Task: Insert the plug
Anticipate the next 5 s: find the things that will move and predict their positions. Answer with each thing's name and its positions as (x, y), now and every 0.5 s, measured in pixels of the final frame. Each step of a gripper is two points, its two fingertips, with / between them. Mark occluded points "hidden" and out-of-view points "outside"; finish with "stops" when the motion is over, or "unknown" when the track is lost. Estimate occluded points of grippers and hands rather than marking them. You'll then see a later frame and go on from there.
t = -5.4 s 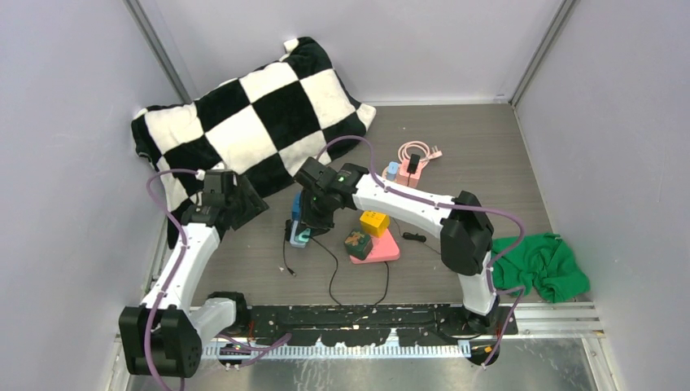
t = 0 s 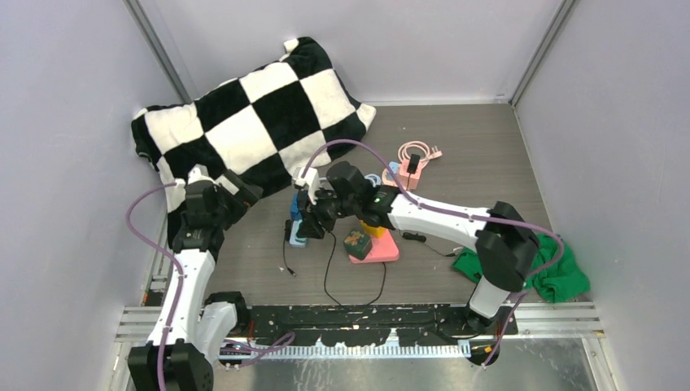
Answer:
robot's left gripper: (239, 209)/(260, 188) (250, 227)/(265, 204) (252, 229)/(266, 207) (255, 231)/(268, 208) (255, 232)/(269, 209) (255, 232)/(269, 209) (256, 235)/(269, 212) stops

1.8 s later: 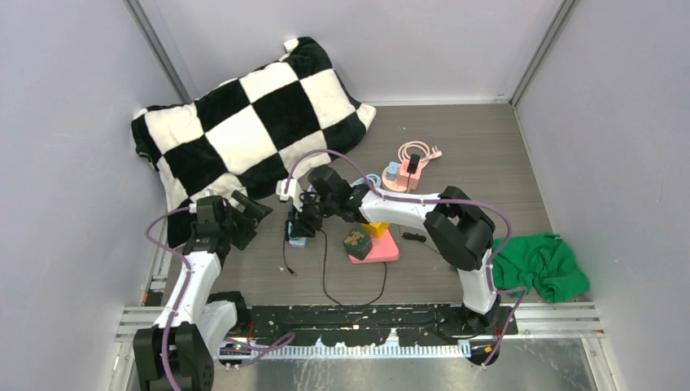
robot's left gripper: (255, 232)/(269, 209) (255, 232)/(269, 209) (255, 231)/(269, 209) (257, 236)/(270, 214) (257, 237)/(270, 215) (257, 230)/(271, 210) (260, 234)/(274, 212) (260, 231)/(273, 212) (269, 226)/(277, 213) (276, 229)/(282, 216) (277, 229)/(283, 217)

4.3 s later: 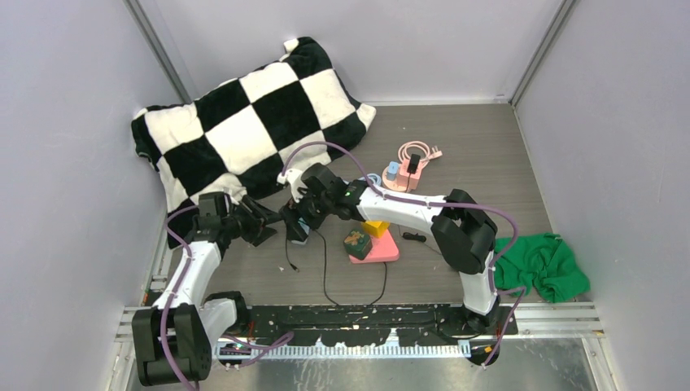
robot's left gripper: (275, 229)/(282, 216) (276, 229)/(282, 217) (278, 229)/(284, 218) (279, 230)/(284, 221) (280, 230)/(284, 221) (280, 230)/(284, 221) (283, 228)/(286, 221) (283, 228)/(286, 221) (284, 228)/(287, 222) (277, 229)/(281, 224) (263, 219)/(268, 214)
robot's right gripper: (290, 236)/(304, 217) (291, 229)/(304, 218) (294, 224)/(302, 218) (295, 234)/(299, 228) (294, 233)/(302, 222) (292, 229)/(297, 222) (288, 226)/(292, 221) (288, 229)/(291, 224) stops

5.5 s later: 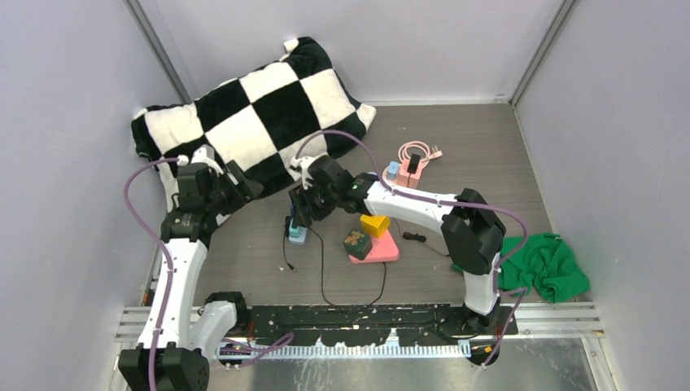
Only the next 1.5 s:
robot's left gripper: (243, 197)/(261, 186) (256, 190)/(282, 184) (273, 182)/(293, 186) (273, 185)/(293, 188)
robot's right gripper: (295, 223)/(309, 213) (310, 207)/(336, 191) (398, 196)/(433, 193) (421, 195)/(456, 195)

